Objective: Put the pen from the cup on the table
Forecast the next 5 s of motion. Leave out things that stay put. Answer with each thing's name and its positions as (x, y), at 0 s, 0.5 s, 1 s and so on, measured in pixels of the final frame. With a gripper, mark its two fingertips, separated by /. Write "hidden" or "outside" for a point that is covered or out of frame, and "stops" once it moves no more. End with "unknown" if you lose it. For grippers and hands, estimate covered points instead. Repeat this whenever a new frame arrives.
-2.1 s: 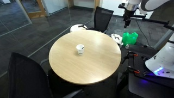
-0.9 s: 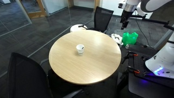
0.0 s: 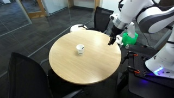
gripper: (110, 37)/(109, 44) (103, 41)/(100, 48) (102, 41)/(100, 48) (99, 42)/(96, 48) (93, 44)/(89, 50) (89, 43)/(84, 49) (86, 45)/(82, 50) (86, 45)/(81, 50) (85, 46)/(81, 50) (84, 47)/(82, 49) (83, 47)/(81, 49)

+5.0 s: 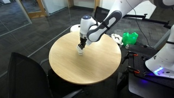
black pen: (81, 50) (81, 50) (80, 49) (80, 47) (82, 42) (89, 34) (96, 31) (99, 35) (99, 39) (98, 42) (97, 45)
gripper: (83, 47)/(81, 49) (83, 48)/(82, 48) (82, 47)/(81, 48) (81, 45)/(81, 45) (84, 40)/(83, 40) (90, 32)/(90, 33) (97, 29)/(96, 29) (100, 34)/(99, 34) (100, 38)/(99, 39) (99, 40)/(97, 40) (99, 36)/(93, 38)

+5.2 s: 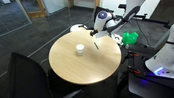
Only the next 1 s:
gripper: (99, 34)/(92, 36) (100, 32)/(93, 34) (102, 30)/(95, 32)

